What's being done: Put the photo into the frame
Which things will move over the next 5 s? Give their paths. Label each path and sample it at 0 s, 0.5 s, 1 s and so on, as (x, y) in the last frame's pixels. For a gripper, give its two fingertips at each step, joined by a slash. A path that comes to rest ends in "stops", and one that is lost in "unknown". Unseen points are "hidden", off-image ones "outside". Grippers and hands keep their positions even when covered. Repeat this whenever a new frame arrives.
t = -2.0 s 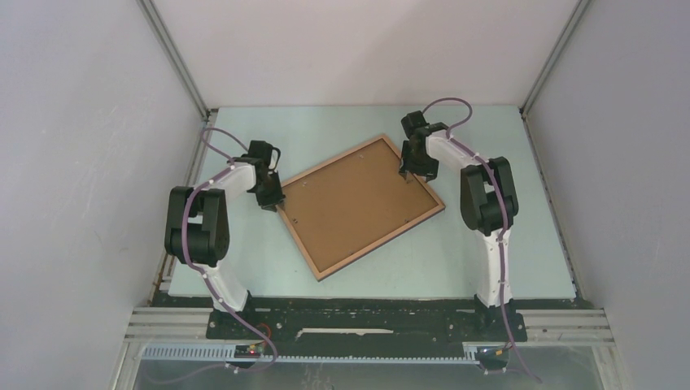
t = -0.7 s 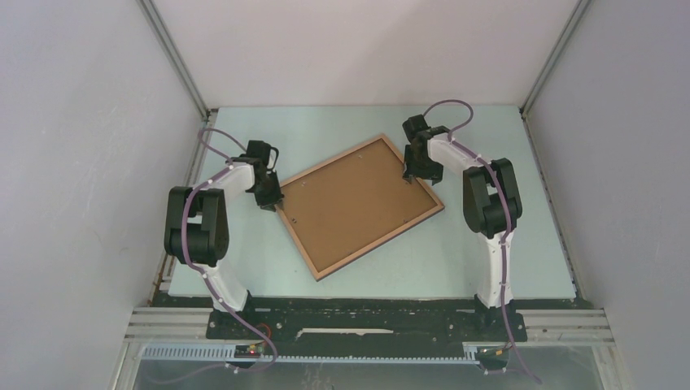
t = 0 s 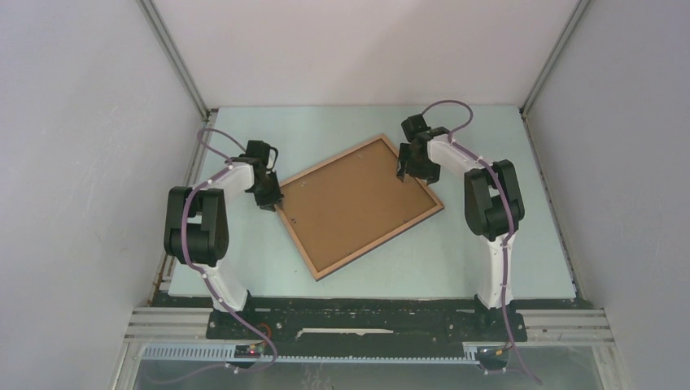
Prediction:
picture frame with beach photo: (355, 200) (355, 200) (355, 200) (353, 200) (349, 199) (341, 196) stops
robot's left gripper: (278, 209)/(282, 208) (278, 209)/(282, 208) (278, 209)/(282, 208) (276, 209)/(282, 207) (274, 204)/(287, 197) (269, 184)/(288, 173) (269, 208)/(286, 196) (278, 207)/(293, 193) stops
robot's right gripper: (404, 181)/(426, 183) (405, 180)/(426, 182) (414, 181)/(424, 182) (409, 183)/(428, 185) (404, 184)/(422, 187) (397, 202)/(418, 202) (397, 194)/(415, 191) (400, 197)/(417, 195) (402, 196)/(414, 195) stops

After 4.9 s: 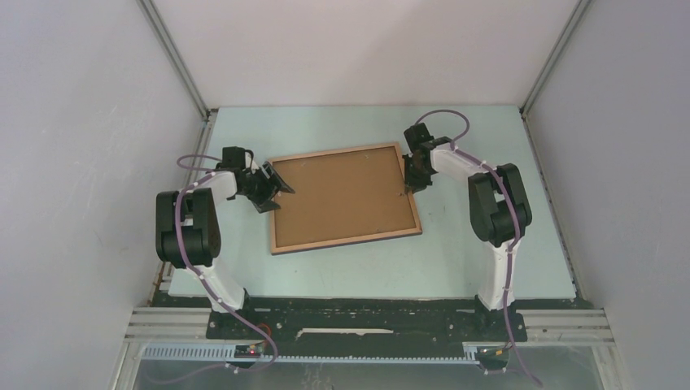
picture frame with beach photo: (341, 196) (341, 196) (341, 196) (341, 196) (341, 196) (341, 196) (354, 197) (354, 202) (352, 202) stops
robot's left gripper: (280, 206)/(293, 192) (280, 206)/(294, 191) (279, 206)/(294, 191) (280, 207)/(294, 191) (281, 206)/(295, 191) (273, 201)/(292, 186) (302, 242)/(319, 228) (326, 249)/(336, 233) (302, 229)/(309, 222) (286, 226)/(303, 211) (292, 223)/(309, 207)
robot's right gripper: (408, 192)/(410, 192) (393, 192)/(410, 189) (401, 194)/(416, 191) (403, 192)/(411, 191) (407, 191)/(410, 191) (409, 191)/(412, 192) (422, 205)/(425, 207) (414, 233)/(416, 234) (391, 243)/(398, 245) (401, 178)/(424, 183) (394, 176)/(417, 177)

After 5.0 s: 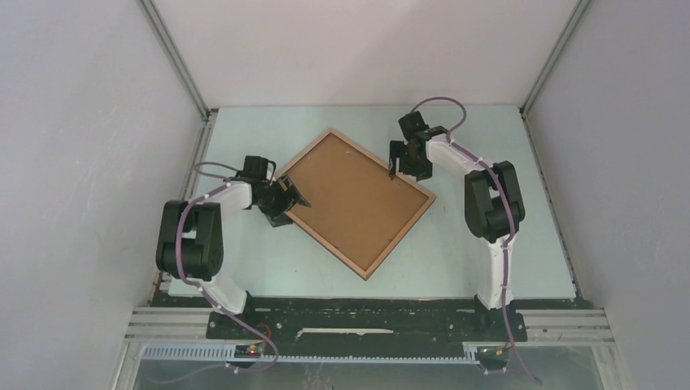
robot's left gripper: (292, 222)/(309, 206) (290, 218)/(306, 202) (290, 217)/(306, 201) (291, 216)/(306, 200) (291, 216)/(307, 200) (291, 216)/(307, 200) (292, 213)/(307, 195) (289, 206)/(305, 189) stops
robot's right gripper: (394, 178)/(417, 180) (397, 184)/(420, 184) (401, 185)/(420, 184) (410, 181)/(410, 181) (405, 183)/(417, 183) (406, 185)/(423, 183) (410, 183)/(416, 182) (407, 194)/(415, 192) stops

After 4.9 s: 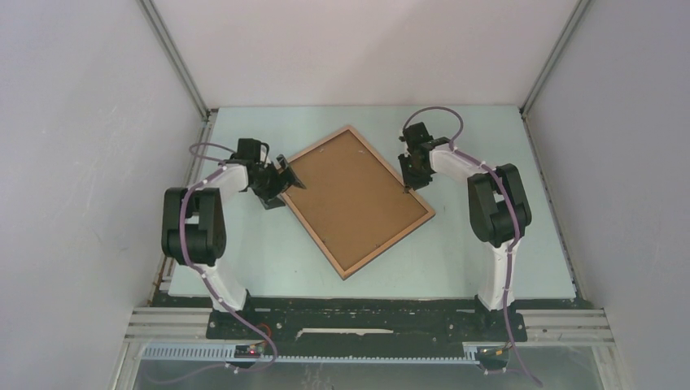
robot's left gripper: (285, 204)/(304, 188) (296, 222)/(315, 205) (287, 200)/(310, 187) (289, 200)/(310, 186) (291, 199)/(312, 184) (292, 199)/(312, 184) (292, 199)/(312, 184) (293, 200)/(313, 185) (286, 206)/(309, 190) (329, 270)/(348, 250) (333, 260)/(349, 238)
robot's right gripper: (408, 189)/(413, 189) (401, 194)/(414, 196) (386, 200)/(406, 202) (380, 145)/(400, 147) (376, 161)/(392, 161) (377, 158)/(391, 158) (382, 157)/(388, 157) (386, 156)/(386, 156) (380, 158)/(391, 160) (394, 165)/(394, 165) (418, 188)/(418, 188)

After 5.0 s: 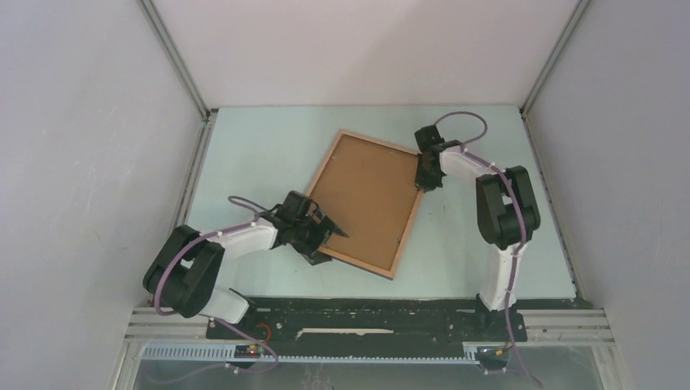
picture frame with beach photo: (363, 198) (358, 191) (358, 191) (361, 187) (358, 186) stops
robot's left gripper: (330, 257)/(346, 236) (297, 229)/(313, 206) (296, 225)/(311, 203) (300, 218)/(315, 196) (289, 208)/(304, 186) (290, 207)/(304, 185) (290, 206)/(304, 183) (284, 191)/(300, 170) (314, 174)/(340, 173) (360, 214)/(380, 228) (367, 221)/(381, 232)
robot's right gripper: (421, 191)/(421, 191) (377, 226)/(398, 224) (408, 130)/(432, 136) (414, 159)/(433, 165) (410, 170)/(431, 172) (409, 163)/(423, 163) (416, 163)/(421, 162) (410, 165)/(431, 167) (428, 159)/(450, 170) (451, 166)/(468, 178) (448, 165)/(465, 177)

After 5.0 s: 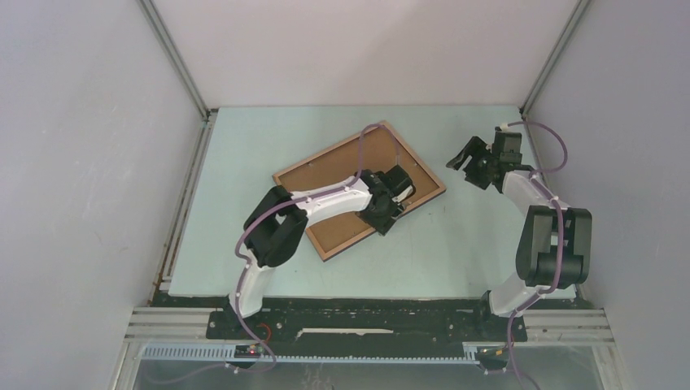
picture frame with beach photo: (356, 185) (356, 185) (355, 183) (355, 180) (347, 181) (347, 181) (352, 176) (354, 171) (356, 146) (355, 147) (368, 161)
robot's left gripper: (367, 222)/(381, 232) (373, 227)/(376, 230) (373, 224)/(374, 225) (379, 212)/(379, 212) (358, 193)/(378, 213) (362, 201)/(375, 225) (354, 195)/(360, 210) (352, 196)/(354, 200) (344, 164)/(347, 168) (340, 158)/(344, 161) (367, 142)/(369, 145)
robot's right gripper: (448, 165)/(465, 177) (448, 166)/(464, 178) (447, 166)/(460, 181) (421, 171)/(428, 184) (409, 176)/(410, 180) (409, 177)/(409, 182) (414, 175)/(414, 179) (419, 165)/(420, 178) (453, 155)/(466, 166) (454, 163)/(466, 175) (453, 165)/(465, 177)

